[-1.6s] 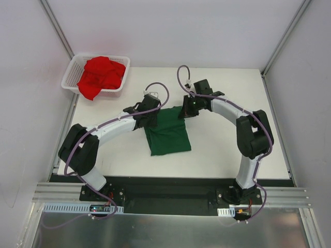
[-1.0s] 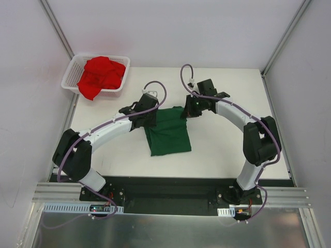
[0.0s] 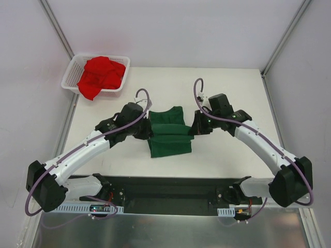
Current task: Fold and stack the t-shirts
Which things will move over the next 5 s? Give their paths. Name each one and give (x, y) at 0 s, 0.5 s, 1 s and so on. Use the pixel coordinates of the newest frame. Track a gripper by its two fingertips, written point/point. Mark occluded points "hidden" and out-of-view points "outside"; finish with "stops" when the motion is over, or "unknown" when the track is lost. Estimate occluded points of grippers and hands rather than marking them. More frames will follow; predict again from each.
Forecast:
green t-shirt: (169, 133) (170, 138) (171, 146) (174, 154) (174, 154) (174, 154) (174, 154) (174, 153) (173, 149) (173, 145) (176, 139)
robot's left gripper: (152, 134)/(152, 134) (155, 149)/(155, 149) (143, 162)/(154, 165) (138, 160)/(154, 163) (130, 148)/(148, 149) (129, 148)/(147, 148) (128, 147)/(147, 148) (128, 147)/(147, 148) (127, 146)/(146, 147) stops
robot's right gripper: (190, 134)/(190, 134) (196, 151)/(196, 151) (201, 161)/(206, 160) (205, 158)/(209, 158) (182, 144)/(182, 144) (163, 131)/(163, 131) (164, 137)/(164, 137) (165, 133)/(165, 133) (164, 129)/(164, 129) (166, 115)/(166, 115) (178, 108)/(178, 108)

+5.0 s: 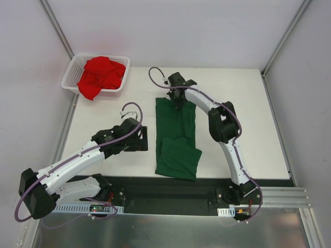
robot's left gripper: (127, 145)/(146, 145) (130, 140)/(149, 142) (146, 136)/(163, 139) (159, 140)/(175, 145) (165, 140)/(179, 145) (166, 140)/(180, 145) (166, 140)/(180, 145) (166, 140)/(180, 146) (171, 143)/(174, 144) stops
robot's right gripper: (178, 108)/(178, 108) (179, 103)/(182, 102) (193, 127)/(202, 125) (199, 141)/(209, 141) (195, 155)/(205, 158) (192, 156)/(202, 159) (192, 156)/(202, 161) (188, 150)/(195, 155) (193, 153)/(194, 153) (195, 153)/(195, 154) (196, 150)/(196, 150)

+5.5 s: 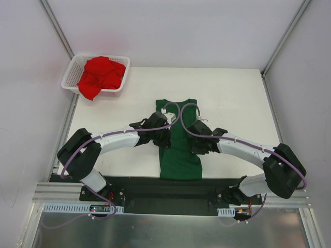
robot's right gripper: (193, 152)/(194, 152) (193, 150)/(193, 150) (188, 150)/(192, 150) (190, 150)/(197, 150) (199, 149)/(207, 150) (197, 148)/(205, 150) (197, 152)/(204, 155) (196, 150)/(197, 151) (201, 150)/(201, 150) stops

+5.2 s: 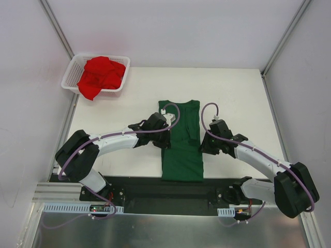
robot's left gripper: (170, 146)/(170, 146) (170, 146)/(170, 146) (170, 145)/(170, 146) (169, 143)/(169, 143) (163, 144)/(170, 147) (154, 137)/(170, 143) (154, 132)/(167, 136) (155, 134)/(166, 138) (155, 135)/(166, 139) (155, 134)/(166, 138) (169, 142)/(169, 142)
robot's right gripper: (199, 149)/(202, 150) (201, 150)/(201, 150) (198, 141)/(198, 141) (196, 142)/(196, 142) (193, 143)/(200, 144) (196, 135)/(206, 136) (194, 152)/(194, 152) (186, 151)/(186, 151) (180, 151)/(180, 151) (179, 140)/(179, 140) (189, 142)/(189, 142)

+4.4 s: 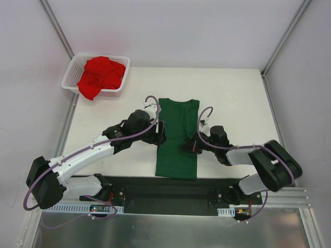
robot's left gripper: (155, 134)/(166, 139) (165, 139)/(165, 139) (171, 143)/(171, 143) (174, 144)/(174, 144) (172, 149)/(172, 149) (172, 139)/(175, 139) (158, 152)/(166, 153) (152, 166)/(161, 169) (153, 171)/(161, 174) stops
robot's right gripper: (179, 148)/(179, 148) (185, 142)/(185, 142) (195, 141)/(195, 141) (196, 142)/(196, 142) (197, 142)/(197, 142) (197, 142)/(197, 142) (197, 153)/(201, 153) (198, 164)/(203, 164) (196, 175)/(200, 176) (196, 174)/(201, 174) (199, 174)/(204, 174)

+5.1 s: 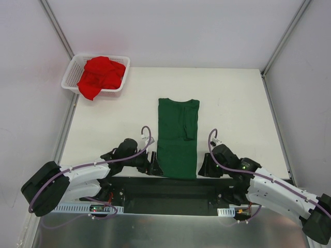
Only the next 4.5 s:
robot's right gripper: (199, 173)/(204, 174) (194, 171)/(202, 172) (192, 172)/(201, 173) (189, 172)/(197, 173) (188, 173)/(196, 174) (189, 174)/(197, 175) (189, 174)/(197, 175) (190, 174)/(197, 175) (193, 175)/(195, 175) (194, 175)/(194, 175)

